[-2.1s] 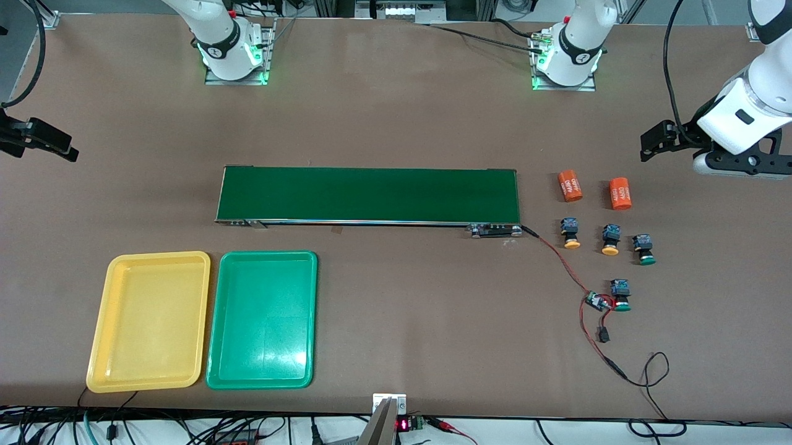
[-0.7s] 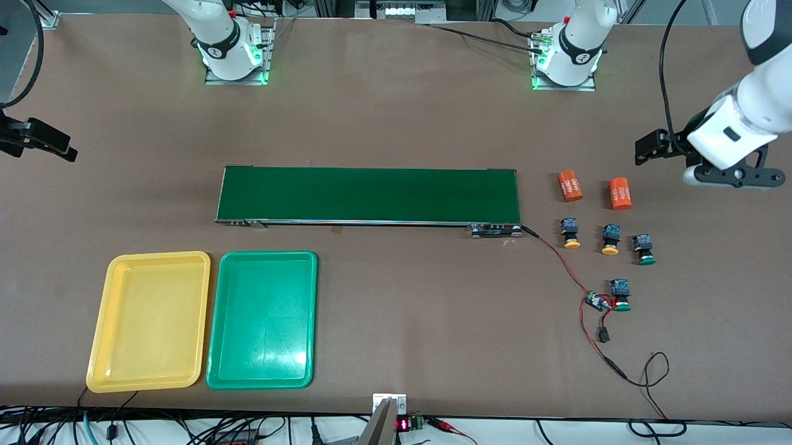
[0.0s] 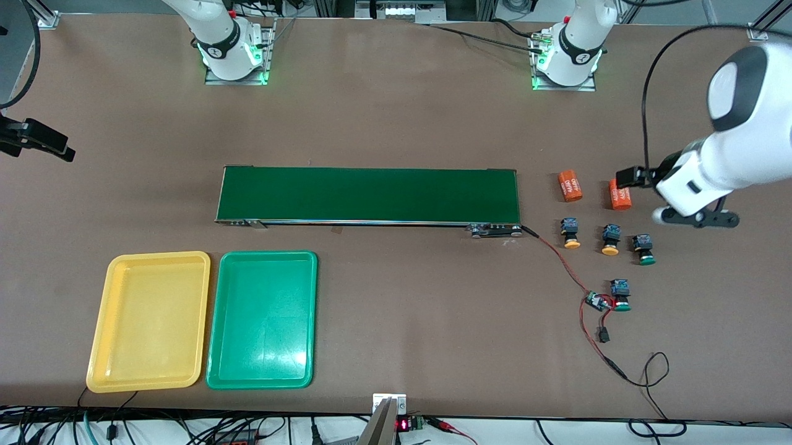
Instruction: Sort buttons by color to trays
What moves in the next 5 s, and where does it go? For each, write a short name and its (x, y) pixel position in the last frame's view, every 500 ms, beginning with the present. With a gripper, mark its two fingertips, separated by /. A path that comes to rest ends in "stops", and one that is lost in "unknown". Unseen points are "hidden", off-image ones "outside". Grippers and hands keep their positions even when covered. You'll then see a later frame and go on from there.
yellow push button: (570, 232) (570, 232) (570, 232) (570, 232) (570, 232) hidden hidden hidden hidden (458, 193) (452, 193)
robot's left gripper: (619, 185)/(661, 187) (587, 219)/(624, 222) (565, 226)/(597, 229) (557, 229)/(585, 232) (561, 230)/(575, 232) (555, 214)/(570, 218) (523, 193)/(537, 197) (469, 189)/(483, 192) (459, 188)/(485, 193) (511, 198)/(550, 201) (590, 223)/(628, 229)
robot's right gripper: (21, 152)/(71, 157) (23, 152)/(72, 157) (22, 153)/(71, 158) (21, 153)/(70, 158) (24, 152)/(73, 157) (26, 150)/(75, 154) (31, 148)/(81, 151) stops

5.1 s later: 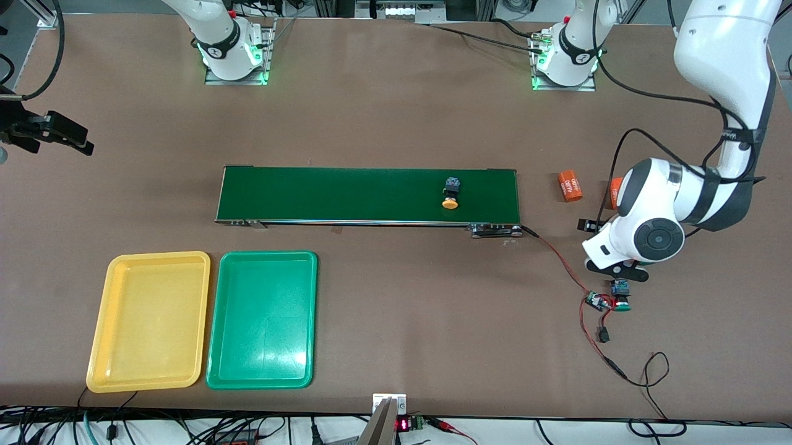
yellow push button: (450, 193) (444, 193) (438, 193) (431, 193) (423, 193) (417, 193) (411, 193) (404, 193) (398, 193) (390, 193) (384, 192)
yellow push button: hidden hidden hidden hidden hidden hidden (481, 194) (474, 194) (468, 194) (461, 194) (455, 194)
robot's left gripper: (589, 225)/(626, 232) (591, 236)/(625, 243) (591, 234)/(620, 240) (591, 227)/(605, 231) (530, 201)/(544, 205) (480, 191)/(494, 193) (477, 193)/(506, 195) (510, 194)/(548, 194) (557, 209)/(594, 210) (563, 205)/(598, 209) (558, 187)/(590, 190)

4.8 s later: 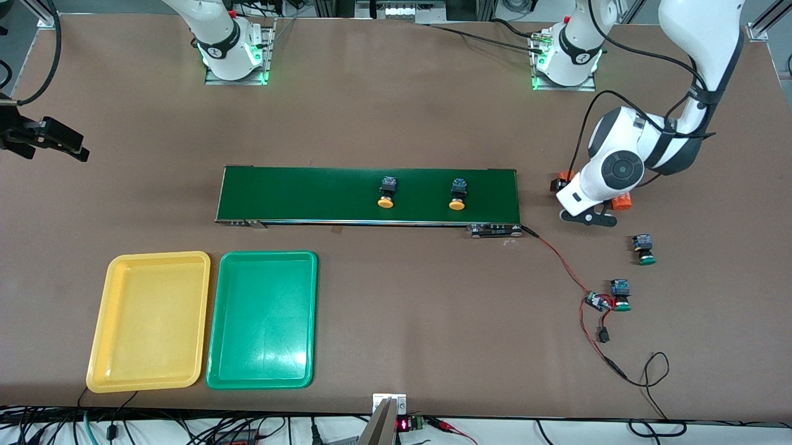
yellow push button: (386, 193) (380, 192) (373, 192) (365, 192) (357, 192) (350, 192) (343, 192) (337, 192) hidden hidden hidden
yellow push button: (458, 194) (451, 194) (444, 194) (436, 194) (429, 194) (421, 194) (414, 194) (406, 194) (399, 193) (391, 193) (384, 193)
orange cylinder: (570, 185) hidden hidden hidden (484, 189) (478, 188) (467, 187) (459, 187) (453, 189) (446, 190) (438, 190)
robot's left gripper: (560, 189)/(593, 193) (551, 183)/(580, 185) (561, 196)/(577, 198) (534, 193)/(550, 202) (487, 187)/(496, 201) (476, 186)/(487, 210) (520, 203)/(549, 228) (587, 239)/(625, 249) (598, 272)/(634, 278) (600, 283)/(635, 288) (610, 289)/(628, 292)
robot's right gripper: (35, 155)/(85, 158) (55, 171)/(102, 173) (65, 176)/(110, 178) (121, 189)/(165, 187) (167, 199)/(209, 195) (245, 203)/(284, 201) (286, 197)/(322, 197) (302, 187)/(336, 188) (306, 185)/(339, 186) (309, 184)/(334, 185) (311, 191)/(325, 192)

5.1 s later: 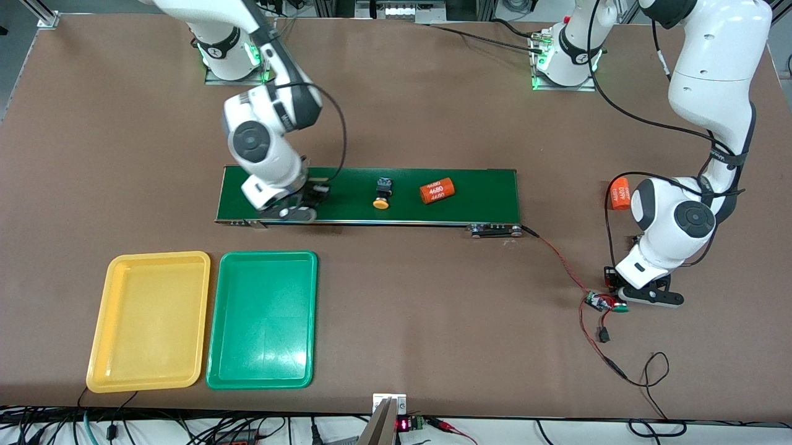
yellow push button: (382, 193) (374, 193) (368, 193) (360, 193) (354, 193) (345, 193) (338, 193) (331, 193) (324, 193) (316, 193) (309, 193)
orange cylinder: (437, 190) (430, 190) (423, 190) (414, 190) (408, 190) (400, 190) (393, 190) (385, 190) (378, 190) (370, 190) (363, 190)
orange cylinder: (620, 193) (620, 193) hidden (620, 193) (620, 193) (620, 193) (620, 193) (620, 193) (620, 193) (614, 192) (569, 193)
green push button: (620, 295) (620, 289) hidden hidden hidden (458, 192) (452, 192) (444, 192) (436, 192) (429, 192) (422, 192)
robot's left gripper: (612, 290)/(627, 292) (613, 282)/(629, 285) (535, 223)/(550, 227) (468, 187)/(483, 188) (463, 186)/(486, 187) (521, 207)/(558, 203) (581, 197)/(615, 197) (603, 194)/(637, 195) (600, 189)/(628, 190) (606, 192)/(624, 193) (557, 189)/(575, 196)
robot's right gripper: (302, 201)/(317, 202) (210, 252)/(225, 255) (175, 266)/(190, 265) (170, 275)/(185, 272) (174, 283)/(189, 280) (158, 284)/(193, 276) (155, 255)/(192, 250) (207, 225)/(243, 225) (264, 199)/(299, 203) (287, 189)/(320, 196) (291, 184)/(324, 190)

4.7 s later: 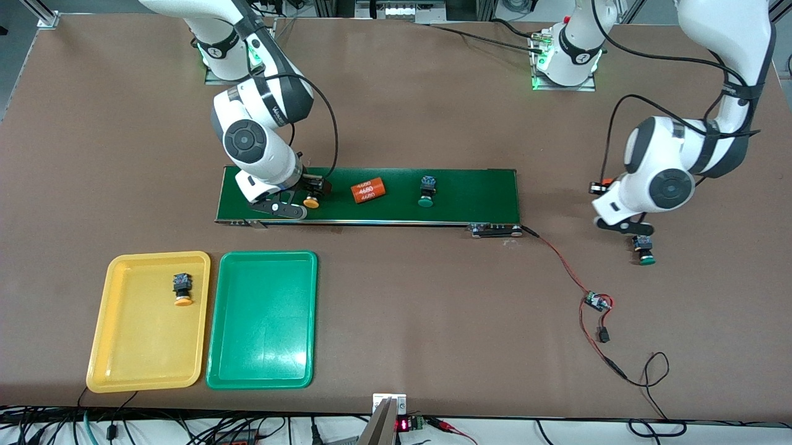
yellow push button: (313, 193) (306, 193) (300, 193) (277, 213) hidden hidden hidden (152, 291) stops
orange cylinder: (368, 190) (360, 190) (353, 190) (346, 190) (338, 190) (331, 190) (323, 190) (315, 190) (308, 190) (301, 190) hidden
orange cylinder: (611, 192) (550, 193) (489, 195) (472, 194) (462, 191) (454, 190) (447, 190) (439, 190) (432, 190) (426, 190) (418, 190)
green push button: (427, 192) (420, 192) (413, 192) (405, 192) (397, 191) (389, 190) (382, 190) (375, 190) (367, 190) (360, 190) (352, 190)
green push button: (643, 248) (643, 248) (643, 248) (643, 248) (643, 248) (643, 248) (643, 248) (643, 248) (643, 248) (642, 242) (568, 217)
robot's left gripper: (598, 191)/(616, 194) (538, 183)/(554, 193) (486, 187)/(494, 203) (476, 181)/(482, 205) (512, 201)/(529, 233) (586, 228)/(622, 244) (638, 251)/(676, 255) (632, 247)/(667, 250) (630, 248)/(651, 248) (628, 236)/(643, 236) (545, 211)/(559, 213)
robot's right gripper: (288, 186)/(321, 192) (292, 185)/(324, 191) (298, 189)/(320, 193) (296, 199)/(310, 202) (200, 244)/(216, 246) (143, 270)/(160, 267) (137, 287)/(153, 281) (142, 293)/(158, 287) (124, 284)/(162, 274) (165, 251)/(203, 249) (250, 209)/(287, 213)

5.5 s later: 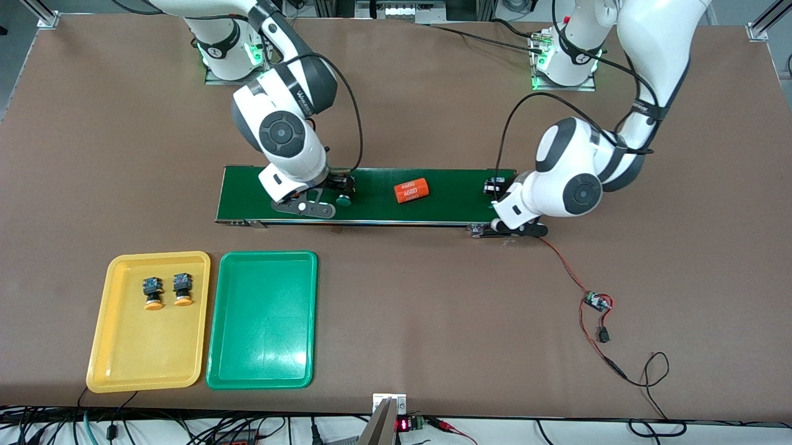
orange cylinder: hidden (278, 190) (272, 190) (266, 190) hidden (252, 190) (247, 190) (240, 190) (234, 190) (224, 188) (219, 187)
orange cylinder: (411, 190) (404, 190) (397, 190) (390, 190) (382, 190) (375, 190) (367, 190) (360, 190) (352, 190) (345, 190) (340, 190)
green push button: (345, 190) (338, 190) hidden hidden hidden hidden hidden hidden (246, 288) stops
green push button: (497, 193) (484, 193) (475, 193) (469, 193) (462, 193) (454, 193) (447, 193) (439, 193) (432, 193) (424, 193) (420, 193)
robot's left gripper: (486, 189)/(500, 191) (475, 191)/(496, 193) (499, 191)/(534, 195) (569, 200)/(613, 203) (628, 162)/(677, 162) (651, 154)/(702, 154) (653, 158)/(704, 158) stops
robot's right gripper: (304, 185)/(340, 190) (317, 185)/(350, 191) (316, 181)/(347, 187) (322, 184)/(336, 187) (294, 219)/(309, 221) (241, 266)/(257, 265) (241, 281)/(256, 278) (234, 285)/(257, 281) (221, 278)/(256, 272) (217, 242)/(254, 242) (245, 217)/(281, 219)

